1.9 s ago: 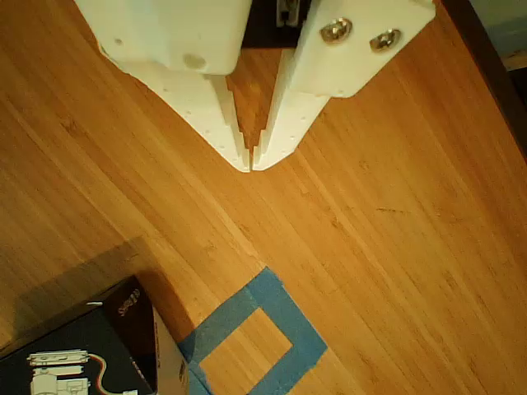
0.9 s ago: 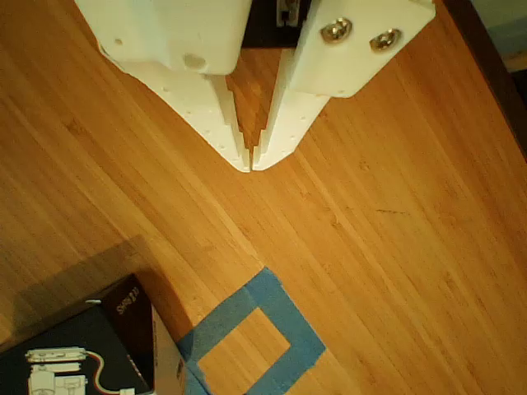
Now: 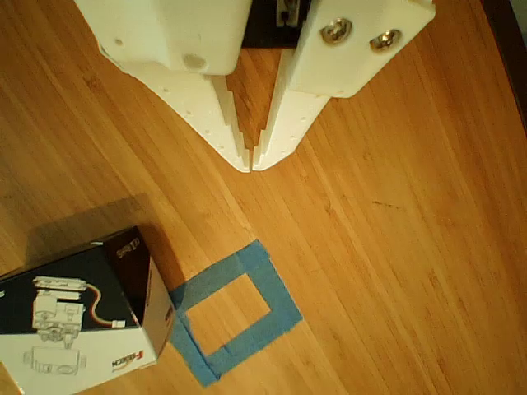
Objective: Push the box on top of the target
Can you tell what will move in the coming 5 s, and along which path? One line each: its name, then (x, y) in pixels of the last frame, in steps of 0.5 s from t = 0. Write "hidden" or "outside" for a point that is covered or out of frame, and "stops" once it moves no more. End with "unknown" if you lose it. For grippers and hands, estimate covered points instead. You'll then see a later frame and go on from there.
black and white servo box: (81, 309) (130, 301) (206, 294) (281, 286) (281, 259) (274, 232) (290, 230) (284, 239) (279, 243) (326, 218) (297, 182)

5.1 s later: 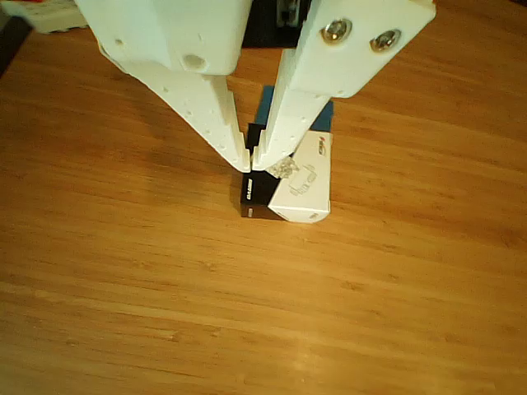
black and white servo box: (287, 174) (232, 111) (262, 90) (272, 89) (277, 93) (282, 97) (301, 103) (320, 108) (339, 114) (342, 175) (345, 237)

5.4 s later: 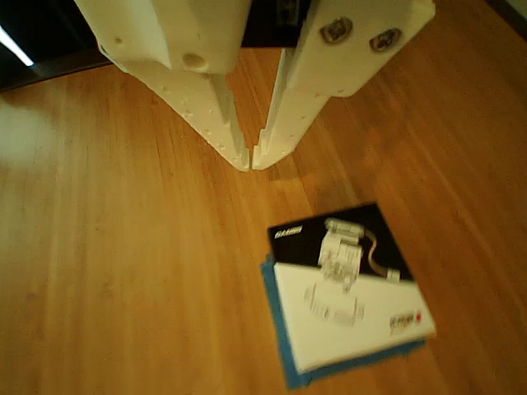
black and white servo box: (348, 286) (248, 316) (175, 271) (222, 242) (266, 235) (293, 227) (272, 199) (242, 218) (204, 249) (195, 239) (226, 236)

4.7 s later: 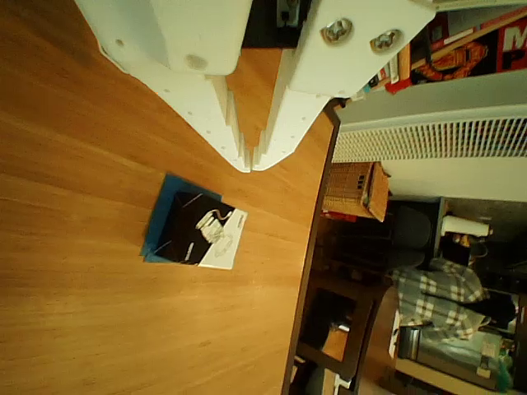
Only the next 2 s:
black and white servo box: (200, 230) (243, 240) (271, 281) (299, 323) (297, 336)

